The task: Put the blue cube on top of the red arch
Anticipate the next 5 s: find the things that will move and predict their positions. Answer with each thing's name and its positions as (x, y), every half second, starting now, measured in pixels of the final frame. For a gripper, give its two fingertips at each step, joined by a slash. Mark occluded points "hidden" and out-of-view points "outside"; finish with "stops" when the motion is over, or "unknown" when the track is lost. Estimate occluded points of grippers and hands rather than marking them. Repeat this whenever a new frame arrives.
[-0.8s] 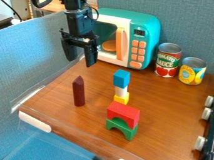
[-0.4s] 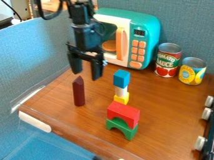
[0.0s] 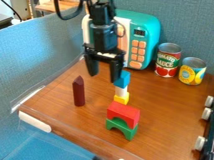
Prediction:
blue cube: (122, 78) (122, 78) (122, 78) (122, 78) (121, 78) (122, 77) (120, 69) (120, 73) (119, 86) (121, 98) (123, 99)
black robot gripper: (94, 75)/(115, 81) (104, 66)/(126, 70) (107, 69)/(129, 73) (110, 72)/(132, 76) (113, 80)/(131, 83) (114, 82)/(130, 85) (113, 75)/(129, 78) (113, 79)/(131, 83) (112, 92)/(131, 98) (113, 103)/(131, 109) (115, 104)/(133, 110)

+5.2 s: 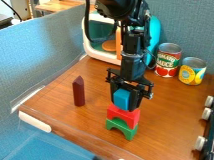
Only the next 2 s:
blue cube: (123, 99) (122, 101) (121, 104) stops
black robot gripper: (116, 103)/(133, 110) (113, 103)/(132, 111) (111, 103)/(132, 112) (109, 99)/(132, 107) (107, 74)/(132, 82)

